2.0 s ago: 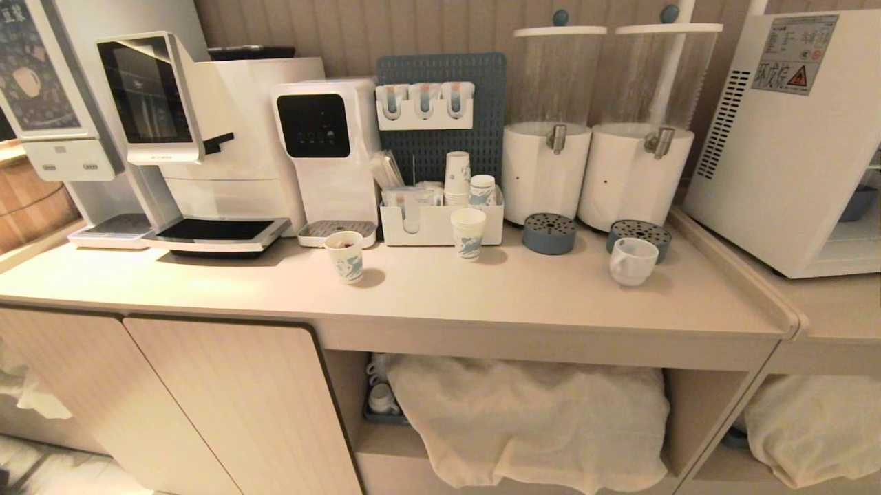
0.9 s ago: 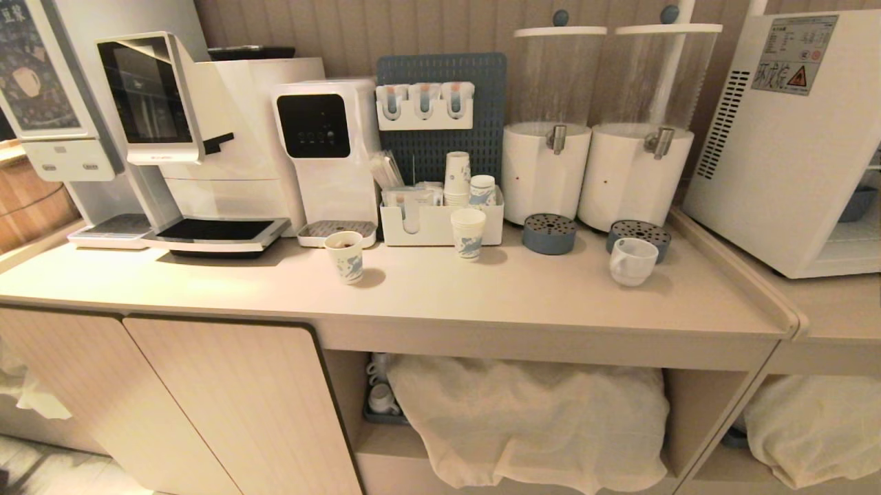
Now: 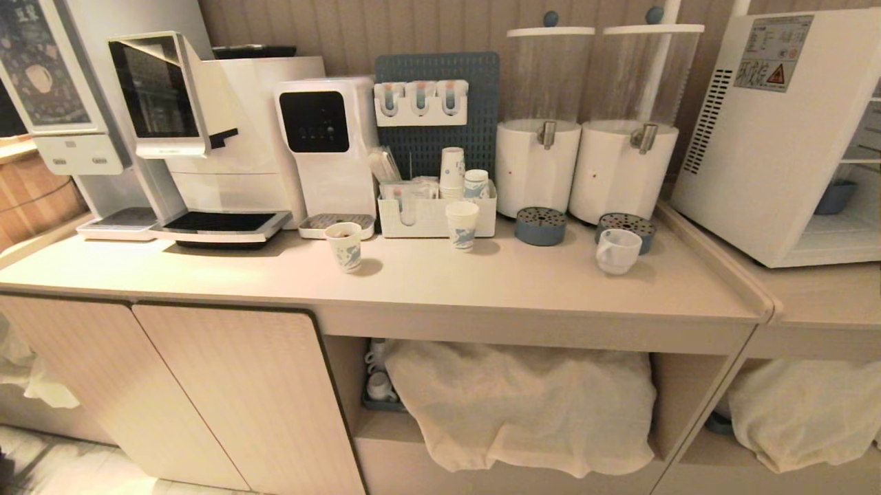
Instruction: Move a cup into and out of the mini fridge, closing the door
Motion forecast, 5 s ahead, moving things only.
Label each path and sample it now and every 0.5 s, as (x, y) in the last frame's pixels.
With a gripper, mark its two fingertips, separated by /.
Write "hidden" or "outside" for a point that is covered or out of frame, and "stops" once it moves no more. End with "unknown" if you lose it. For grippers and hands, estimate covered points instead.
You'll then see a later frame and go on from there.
mini fridge glass door: hidden (874, 253) (864, 244) (848, 226) (829, 211) (806, 212) (778, 219) (752, 222) stops

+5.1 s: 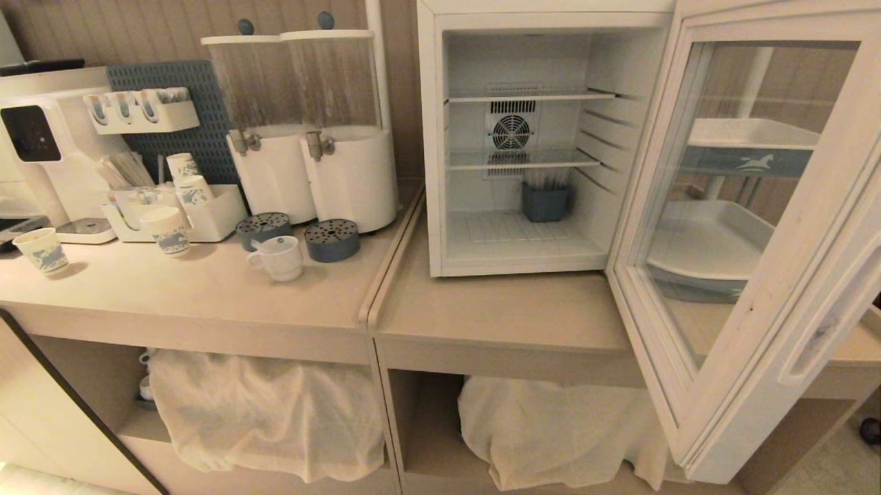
mini fridge glass door: (747, 224) (747, 224) (747, 224) (738, 220) (677, 199) (599, 171) (577, 155) (560, 142) stops
robot's right gripper: outside outside (786, 293)/(787, 292) (761, 283)/(762, 283) (694, 262)/(695, 262) (590, 206)/(592, 206) (523, 185)/(525, 184) (513, 198)/(514, 198) (557, 201)/(558, 200) (778, 195)/(781, 195) outside

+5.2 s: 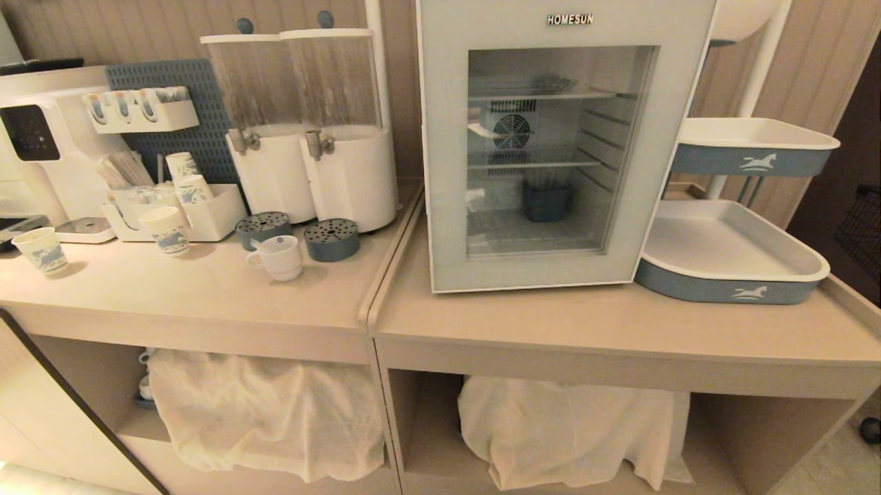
mini fridge glass door: (560, 142) (560, 142) (584, 142) (610, 142) (656, 142) (711, 142) (756, 143) (785, 145) (809, 156) (825, 164) (827, 166)

